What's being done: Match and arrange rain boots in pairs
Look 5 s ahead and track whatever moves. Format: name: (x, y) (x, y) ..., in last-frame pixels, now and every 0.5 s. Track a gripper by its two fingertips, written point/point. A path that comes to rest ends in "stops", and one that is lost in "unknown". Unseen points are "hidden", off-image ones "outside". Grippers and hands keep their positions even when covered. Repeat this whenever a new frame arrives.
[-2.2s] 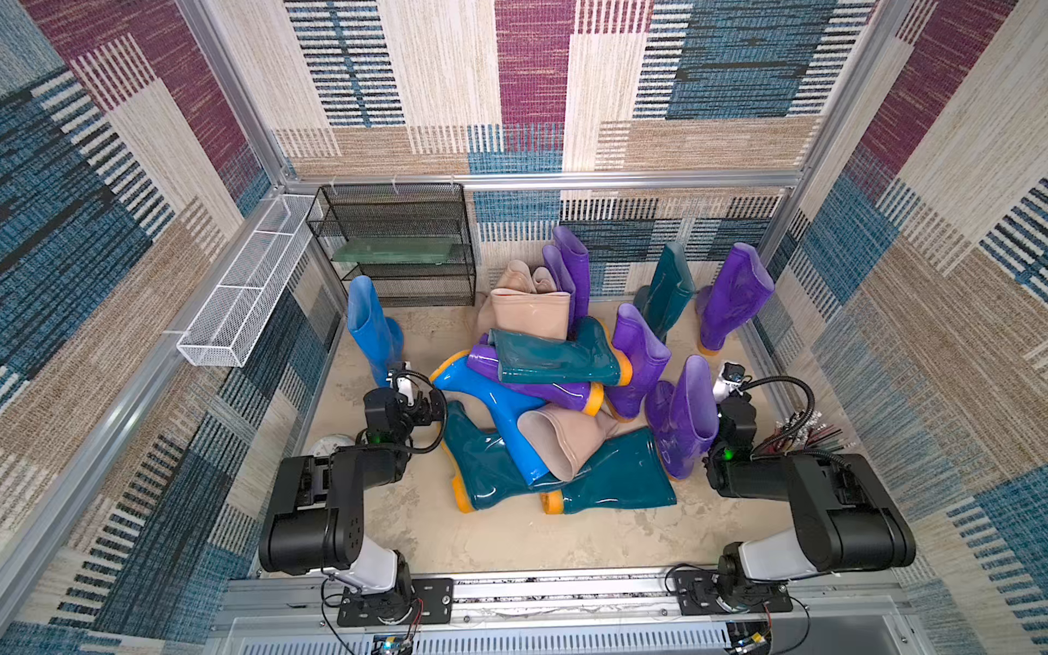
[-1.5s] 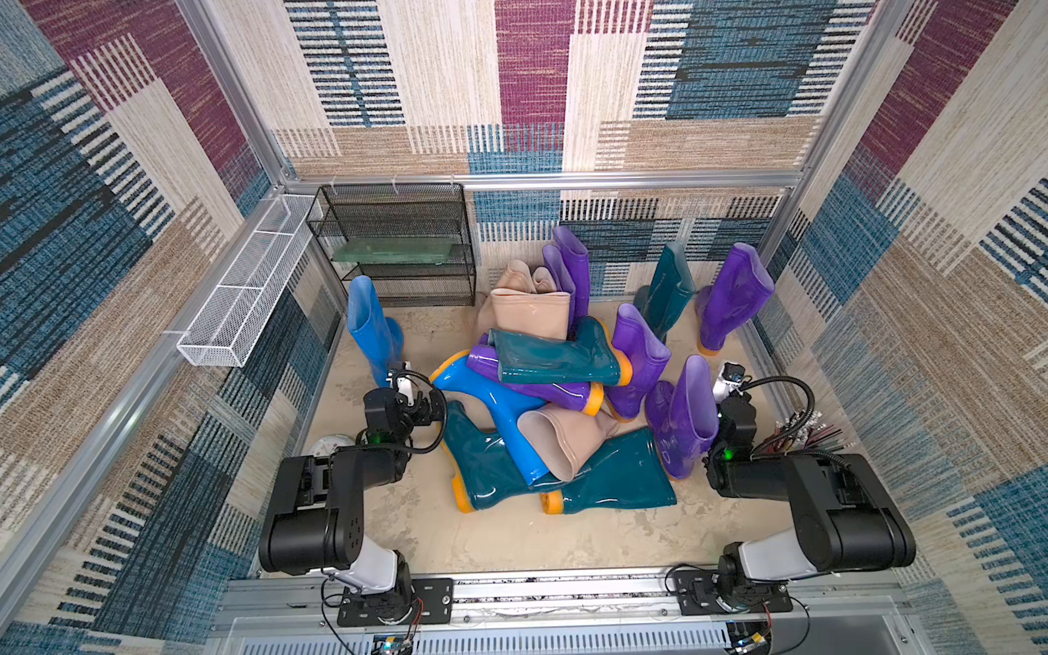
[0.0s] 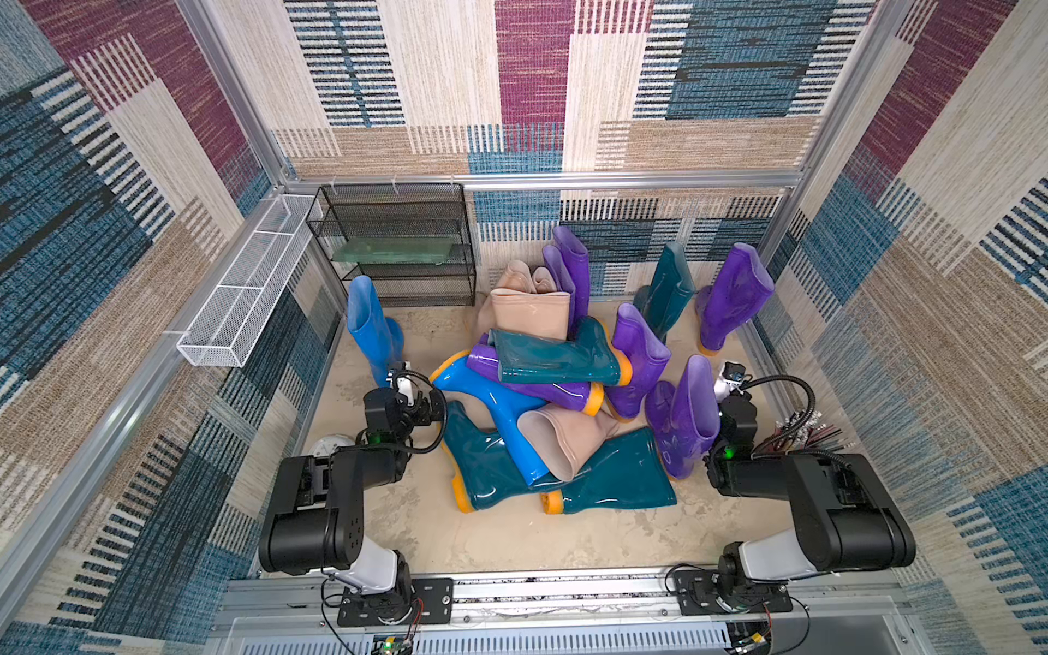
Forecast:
robot's left gripper: (401, 390)/(440, 389) (401, 390)/(440, 389) (401, 390)/(440, 389) (381, 379)/(426, 378) (352, 345)/(405, 341) (384, 374)/(422, 357) (418, 439)/(439, 410) (407, 418)/(430, 395) (412, 402)/(447, 392) (436, 404)/(444, 403) (424, 396)/(430, 396)
robot's right gripper: (687, 375)/(727, 382) (686, 375)/(726, 382) (687, 375)/(727, 382) (682, 351)/(724, 357) (701, 306)/(747, 316) (706, 296)/(738, 314) (588, 330)/(627, 322) (581, 337)/(622, 327) (587, 346)/(629, 336) (602, 341)/(642, 330) (585, 342)/(624, 328)

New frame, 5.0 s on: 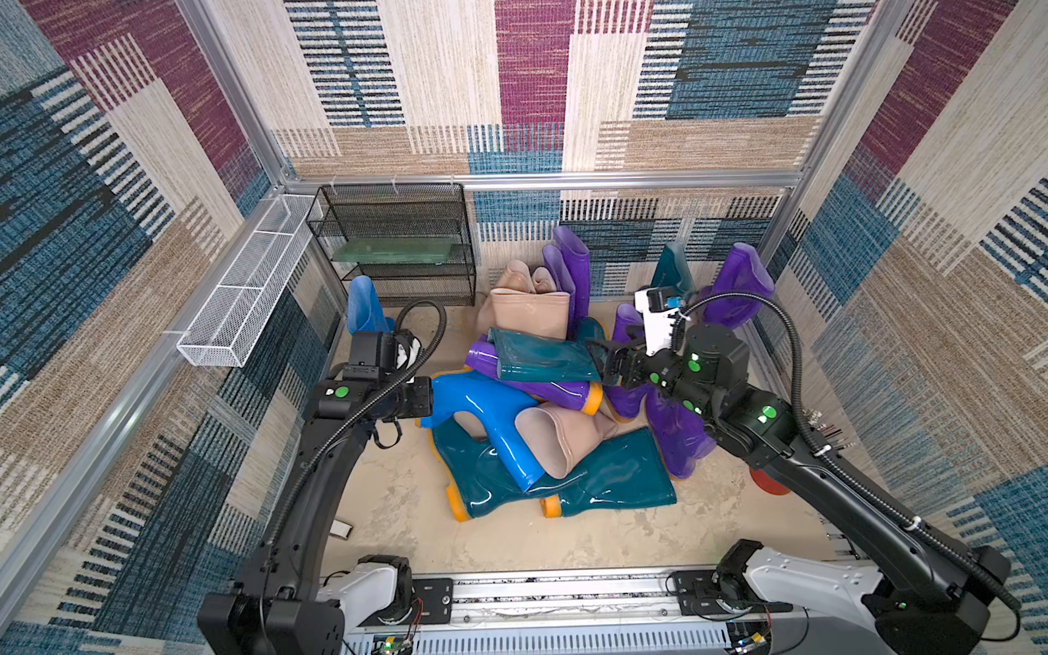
blue rain boot: (488, 414) (478, 398) (459, 369) (458, 337) (462, 305) (472, 293) (472, 293) (466, 307) (461, 348) (460, 381) (452, 368)
robot's left gripper: (424, 396)/(430, 396) (411, 381)/(418, 381) (384, 347)/(391, 347) (363, 312)/(372, 313) (369, 276)/(377, 276) (383, 263)/(390, 262) (383, 274)/(389, 273) (380, 280)/(386, 278) (379, 297)/(397, 292) (376, 303)/(411, 294) (394, 330)/(437, 336)
robot's right gripper: (585, 342)/(624, 328) (572, 336)/(611, 321) (564, 336)/(603, 320) (551, 339)/(588, 324) (560, 340)/(601, 320) (533, 403)/(571, 367) (511, 383)/(550, 353) (509, 357)/(530, 340) (513, 345)/(516, 342) (509, 331)/(511, 328) (481, 293)/(484, 290)

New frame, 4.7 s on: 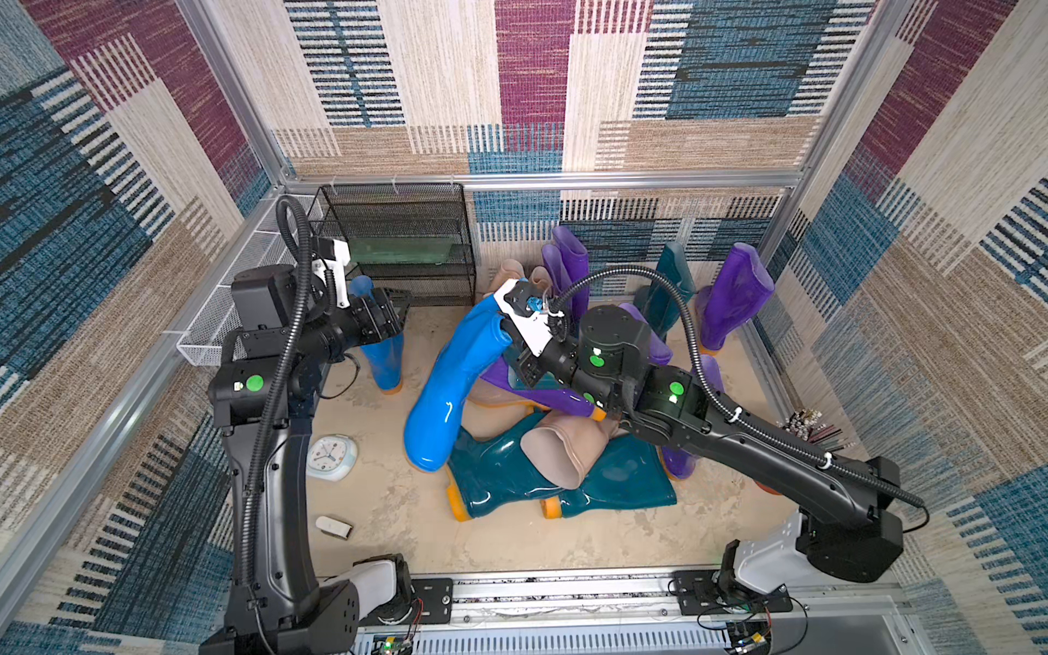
blue rain boot: (457, 373) (449, 365) (447, 368) (445, 363) (446, 333) (454, 312) (467, 324) (462, 332) (438, 306) (430, 299) (438, 316)
robot's left gripper: (379, 303)/(413, 296) (397, 330)/(443, 343) (433, 329)/(479, 351) (449, 331)/(462, 336) (454, 322)/(457, 324) (472, 311)/(474, 313) (487, 322)/(489, 324) (463, 315)/(477, 322) (308, 352)/(367, 334) (320, 371)/(373, 351) (330, 373)/(381, 353)
robot's right gripper: (496, 316)/(499, 313) (472, 290)/(475, 287) (465, 291)/(468, 289) (471, 310)/(474, 307) (565, 276)/(600, 247) (542, 336)/(554, 295) (509, 369)/(496, 323) (487, 356)/(487, 354) (435, 307)/(439, 306) (429, 326)/(433, 325) (434, 337)/(438, 336)

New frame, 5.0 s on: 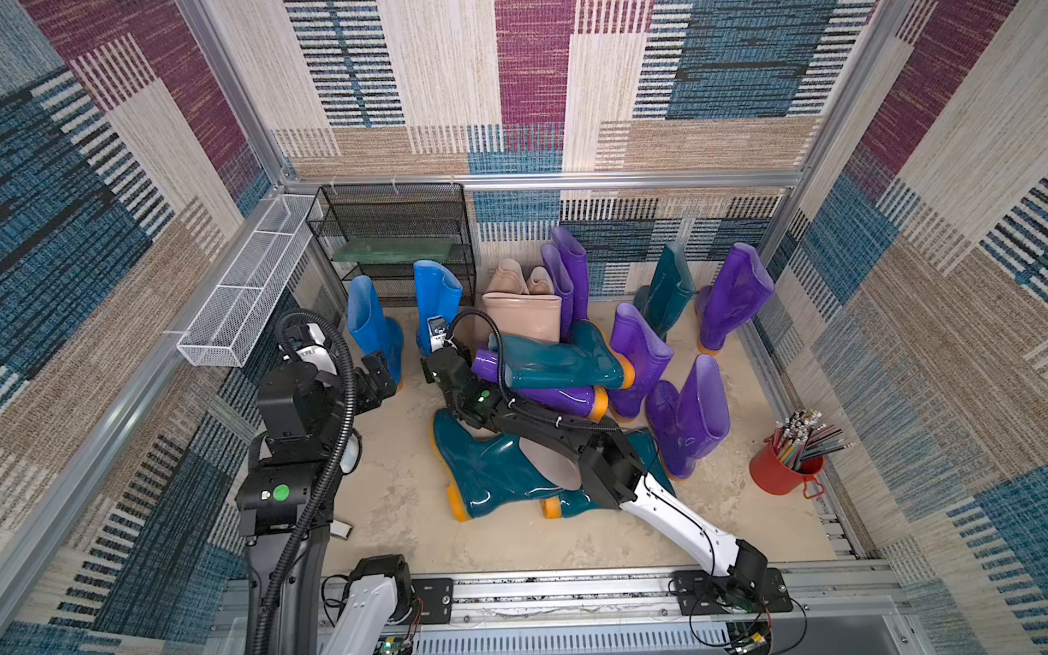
blue rain boot: (439, 318) (431, 337) (427, 342) (432, 346) (433, 346) (433, 345) (428, 343) (417, 337) stops
robot's left gripper: (331, 372)/(381, 353) (344, 363)/(392, 345) (343, 353)/(393, 336) (362, 369)/(407, 354) (374, 344)/(414, 332) (407, 321)/(448, 313) (413, 310)/(416, 310) (402, 302)/(405, 302) (393, 301)/(396, 302) (382, 283)/(420, 287) (460, 316)/(492, 323)
robot's right gripper: (435, 338)/(439, 337) (400, 358)/(438, 342) (393, 341)/(437, 323) (463, 346)/(510, 327) (511, 331)/(561, 317) (547, 326)/(597, 316) (558, 327)/(605, 317) (560, 327)/(608, 317) (581, 310)/(630, 304) (633, 280)/(683, 281) (680, 325)/(732, 334)

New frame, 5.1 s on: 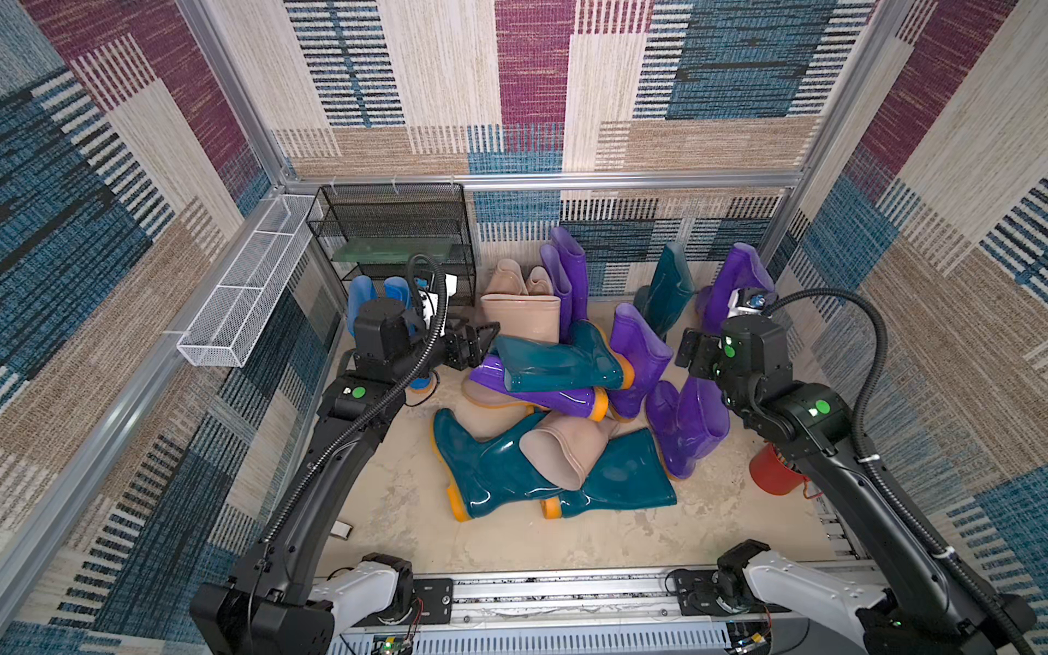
robot's left gripper: (467, 317)/(497, 325) (473, 311)/(501, 320) (471, 312)/(499, 320) (471, 313)/(494, 318) (469, 313)/(489, 317) (470, 312)/(489, 316) (472, 311)/(489, 315) (469, 310)/(491, 314) (521, 325)/(542, 337) (551, 350)/(573, 365) (541, 348)/(565, 364)
robot's right gripper: (685, 333)/(737, 342) (708, 314)/(755, 330) (740, 294)/(782, 309) (747, 302)/(763, 307) (757, 303)/(760, 304) (742, 303)/(745, 303) (747, 319)/(751, 320) (733, 300)/(773, 312) (701, 313)/(747, 326) (673, 368)/(722, 377) (687, 393)/(722, 399)

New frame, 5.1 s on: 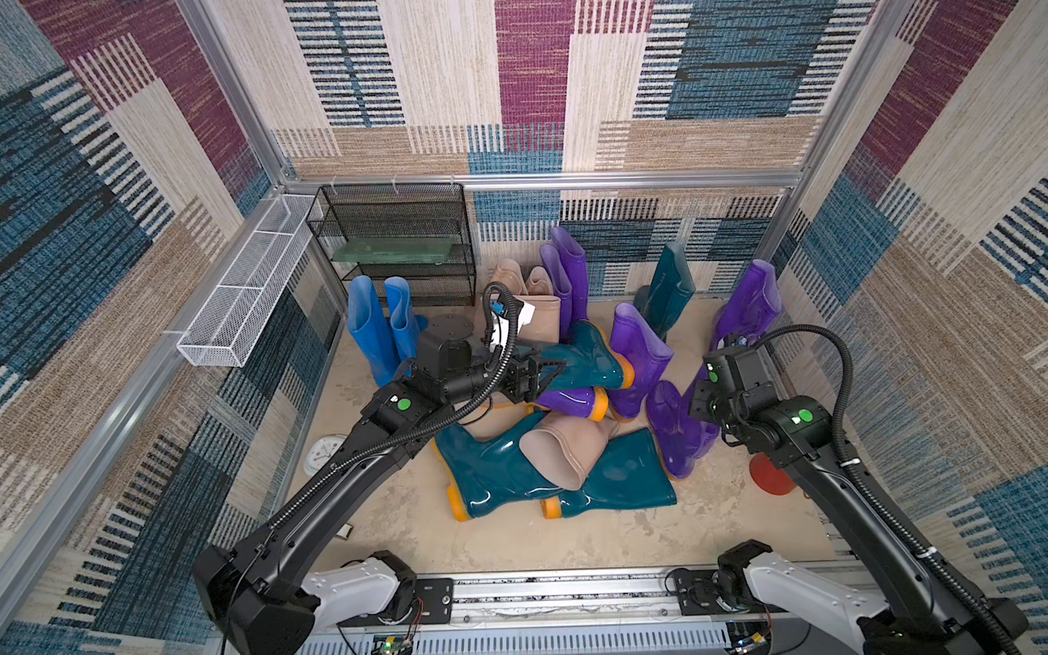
purple rain boot: (686, 421) (706, 375) (702, 344) (698, 318) (702, 311) stops
robot's left gripper: (540, 347)/(564, 364) (524, 335)/(548, 349) (527, 338)/(549, 351) (527, 338)/(549, 351) (528, 339)/(550, 352) (525, 338)/(548, 350) (524, 337)/(548, 350) (517, 332)/(544, 346) (495, 329)/(525, 340) (494, 328)/(524, 339) (483, 322)/(513, 332)
robot's right gripper: (700, 391)/(715, 394) (716, 345)/(719, 346) (719, 308)/(722, 308) (720, 283)/(723, 284) (717, 274)/(720, 274) (731, 282)/(734, 283) (724, 280)/(736, 284) (711, 248)/(750, 261) (654, 274)/(699, 277) (652, 265)/(690, 267) (675, 280)/(679, 280)

